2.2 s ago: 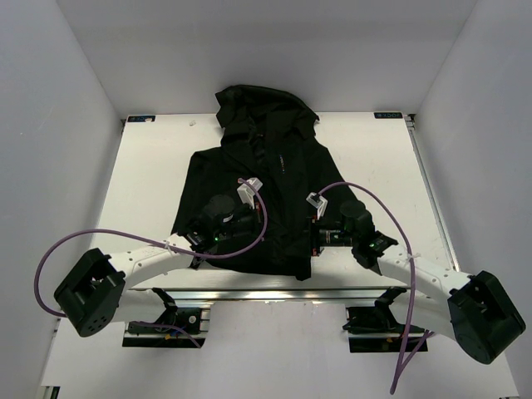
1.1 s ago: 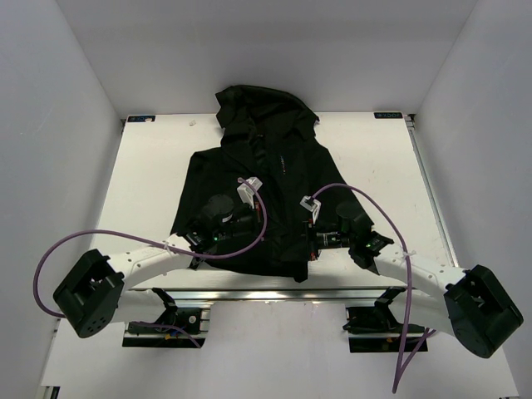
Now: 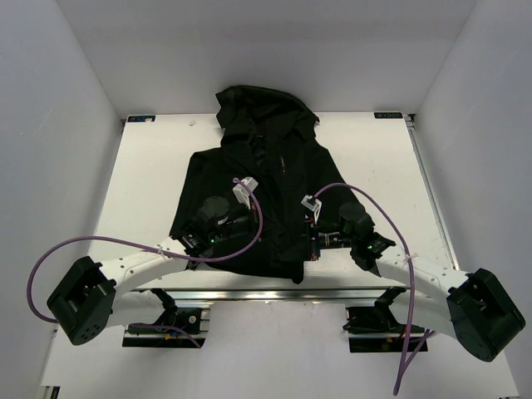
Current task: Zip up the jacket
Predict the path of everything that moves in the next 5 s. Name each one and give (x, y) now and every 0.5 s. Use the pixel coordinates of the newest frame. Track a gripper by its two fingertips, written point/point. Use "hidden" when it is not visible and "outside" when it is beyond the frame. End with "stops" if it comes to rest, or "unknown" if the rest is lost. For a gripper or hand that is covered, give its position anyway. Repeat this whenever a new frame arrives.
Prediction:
robot's left gripper: (286, 229)/(286, 229) (282, 228)/(289, 231) (278, 234)/(284, 238) (282, 241)/(282, 241) (283, 240)/(283, 240) (263, 246)/(278, 249) (240, 260)/(265, 260) (249, 257)/(274, 260) (258, 256)/(275, 260) (251, 256)/(267, 260) (252, 254)/(261, 257)
robot's right gripper: (281, 257)/(281, 257) (281, 253)/(281, 253) (284, 243)/(284, 242) (285, 241)/(286, 240) (287, 236)/(287, 235) (294, 234)/(294, 234) (299, 245)/(299, 245) (303, 245)/(303, 244) (308, 246)/(308, 245) (312, 247)/(313, 247) (312, 249)/(312, 249)

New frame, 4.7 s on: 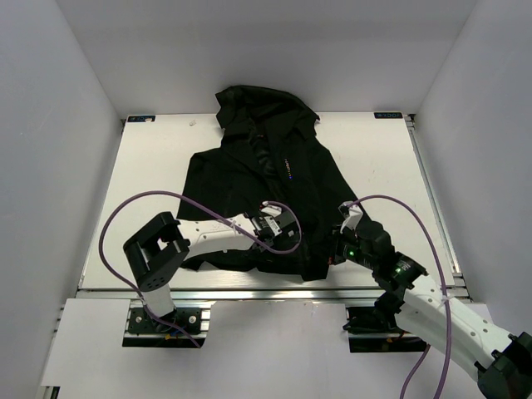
robot's left gripper: (250, 255)/(262, 258) (250, 253)/(263, 256) (260, 251)/(260, 251) (272, 243)/(272, 243) (280, 231)/(280, 231) (283, 228)/(283, 228) (283, 228)/(283, 228) (284, 228)/(284, 228) (284, 233)/(284, 233) (284, 237)/(284, 237) (285, 241)/(285, 241)
robot's right gripper: (312, 248)/(313, 248) (312, 249)/(312, 249) (311, 251)/(312, 251) (302, 248)/(302, 248) (290, 239)/(290, 239) (287, 236)/(287, 235) (287, 235)/(288, 235) (289, 232)/(289, 232) (290, 232)/(290, 232) (291, 233)/(291, 233) (292, 236)/(292, 236)

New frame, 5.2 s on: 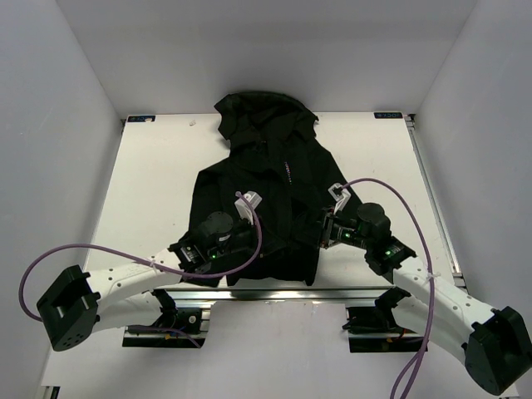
robot's left gripper: (286, 243)/(286, 243) (285, 245)/(285, 245) (284, 247)/(284, 247) (284, 247)/(284, 247) (284, 248)/(284, 248) (283, 249)/(283, 249) (282, 249)/(282, 249) (282, 251)/(282, 251) (279, 244)/(279, 244) (263, 255)/(282, 259) (265, 231)/(285, 249)
robot's right gripper: (293, 235)/(297, 233) (297, 234)/(311, 222) (283, 264)/(300, 239) (289, 267)/(301, 244) (289, 257)/(293, 248) (284, 269)/(291, 250) (286, 258)/(290, 249) (288, 252)/(288, 252) (285, 238)/(285, 238) (283, 240)/(283, 240) (285, 227)/(285, 227)

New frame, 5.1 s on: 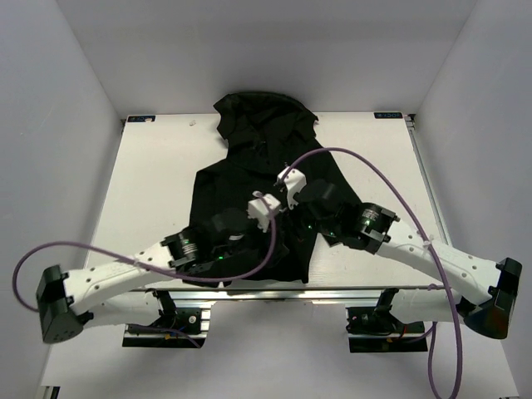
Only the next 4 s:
robot's left gripper: (269, 232)/(289, 250) (265, 222)/(283, 236) (256, 221)/(278, 240) (273, 221)/(282, 229) (276, 226)/(276, 226) (269, 234)/(269, 234) (261, 261)/(261, 261) (264, 271)/(264, 271) (251, 278)/(277, 285)
robot's right gripper: (284, 225)/(284, 225) (289, 228)/(289, 228) (288, 223)/(288, 223) (286, 223)/(286, 223) (282, 215)/(282, 215) (287, 184)/(287, 184) (297, 120)/(297, 120) (303, 97)/(303, 97) (296, 100)/(318, 97)

